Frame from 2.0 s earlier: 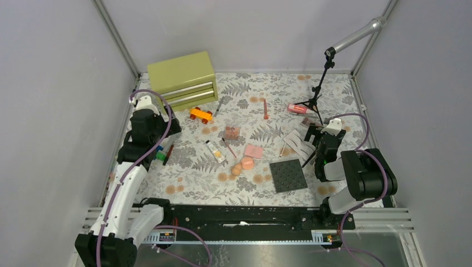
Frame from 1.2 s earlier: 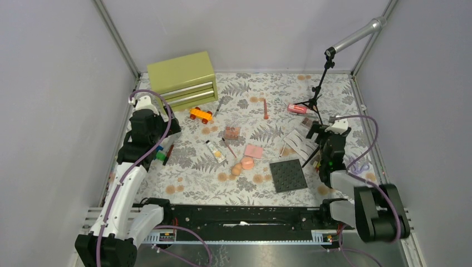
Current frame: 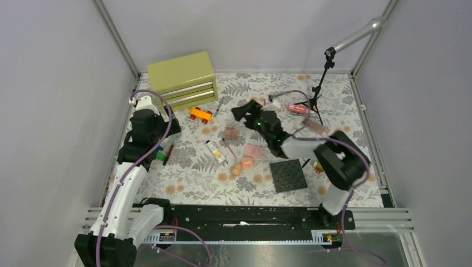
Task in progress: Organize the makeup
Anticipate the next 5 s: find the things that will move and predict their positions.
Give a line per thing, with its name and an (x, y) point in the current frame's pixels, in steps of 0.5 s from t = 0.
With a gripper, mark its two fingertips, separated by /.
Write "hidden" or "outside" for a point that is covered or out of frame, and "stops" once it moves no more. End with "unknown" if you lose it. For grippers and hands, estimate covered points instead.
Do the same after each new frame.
robot's right gripper: (232, 109)/(244, 115) (190, 96)/(197, 102) (186, 90)/(191, 94) (186, 90)/(190, 95) (187, 88)/(191, 93) (188, 87)/(191, 92) (188, 87)/(189, 88) (191, 90)/(191, 90) (195, 100)/(195, 100) (199, 105)/(200, 107) (203, 109)/(209, 113)

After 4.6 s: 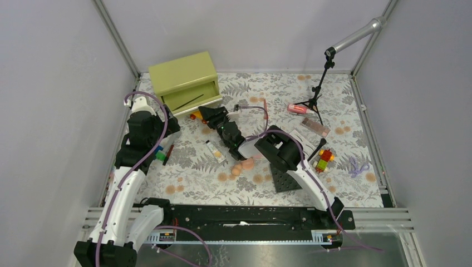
green drawer box: (185, 83) (185, 83) (185, 83) (185, 83) (185, 84) (184, 84) (186, 84) (194, 81) (214, 81) (225, 87) (224, 89)
robot's left gripper: (155, 127)/(176, 119) (153, 127)/(175, 119) (156, 122)/(176, 112) (159, 121)/(176, 110) (155, 118)/(171, 105) (160, 114)/(175, 104) (167, 113)/(176, 107) (177, 108)/(181, 106) (195, 101)/(198, 101) (202, 107)/(204, 106) (191, 111)/(201, 108)
robot's right gripper: (200, 106)/(203, 110) (205, 110)/(212, 114) (219, 96)/(232, 96) (216, 85)/(229, 82) (213, 94)/(225, 91) (215, 92)/(221, 91) (216, 92)/(218, 91) (224, 87)/(226, 87) (245, 89)/(245, 89) (254, 101)/(255, 101) (248, 107)/(252, 106)

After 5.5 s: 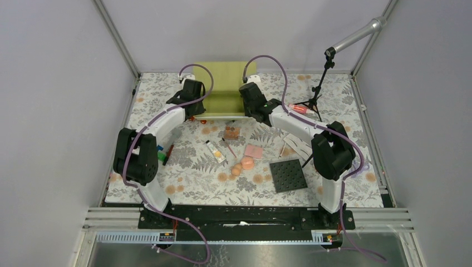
coral makeup stick: hidden hidden hidden (265, 109) (265, 109) (265, 109) (265, 109) (269, 110) (270, 103) (257, 88) (230, 94)
robot's left gripper: (197, 110)/(200, 109) (196, 111)/(198, 111) (184, 111)/(197, 107) (176, 109)/(193, 106) (170, 117)/(187, 115) (165, 116)/(183, 113) stops
robot's right gripper: (249, 109)/(252, 108) (251, 110)/(253, 110) (255, 108)/(262, 107) (270, 104)/(280, 104) (270, 112)/(279, 111) (267, 112)/(277, 112) (262, 112)/(272, 112) (267, 109)/(268, 109) (275, 99)/(276, 99) (257, 97)/(258, 97) (231, 95)/(232, 94)

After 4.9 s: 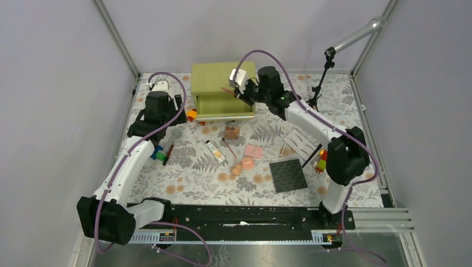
coral makeup stick: (231, 92) (224, 105) (225, 112) stops
thin white and gold makeup brush: (283, 148) (283, 148) (283, 148) (283, 148) (283, 148) (283, 148) (282, 148) (276, 145) (269, 136) (261, 127) (252, 118)
robot's right gripper: (234, 95)/(235, 95) (226, 108)/(227, 105) (227, 105)/(231, 96) (262, 101)/(275, 97) (284, 129)/(296, 129) (280, 146)/(288, 147) (282, 148)/(284, 149) (275, 144)/(275, 144) (270, 139)/(270, 139) (265, 144)/(265, 143) (258, 131)/(258, 131)

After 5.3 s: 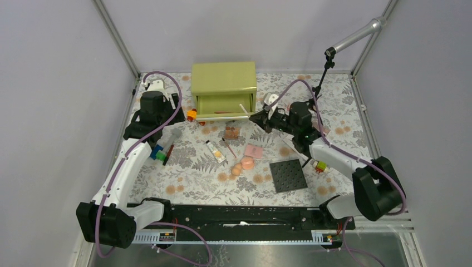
thin white and gold makeup brush: (246, 112) (232, 93) (230, 102) (231, 102) (232, 108) stops
large black makeup brush: (313, 153) (313, 153) (313, 153) (313, 153) (313, 153) (313, 153) (313, 153) (313, 152) (313, 149) (292, 127) (248, 106)
robot's right gripper: (249, 117)/(250, 117) (237, 95)/(237, 95) (235, 105)/(235, 100) (238, 103)/(241, 93) (279, 100)/(297, 104) (300, 131)/(314, 141) (302, 144)/(313, 154) (306, 150)/(314, 157) (312, 153)/(312, 153) (301, 128)/(301, 128) (247, 112)/(247, 112)

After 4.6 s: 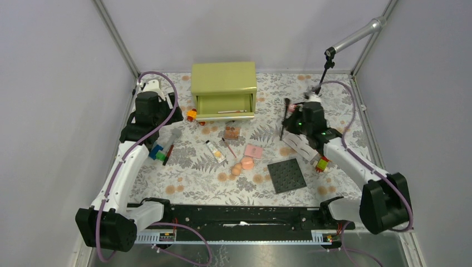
large black makeup brush: (284, 119) (235, 101) (223, 101) (223, 108) stops
robot's right gripper: (283, 123)/(283, 123) (239, 106)/(239, 106) (228, 97)/(228, 97) (225, 108)/(225, 108) (227, 107)/(228, 98) (233, 99)/(239, 94) (237, 144)/(242, 140) (229, 153)/(234, 149) (228, 152)/(233, 148) (230, 150)/(231, 149) (236, 151)/(236, 151)

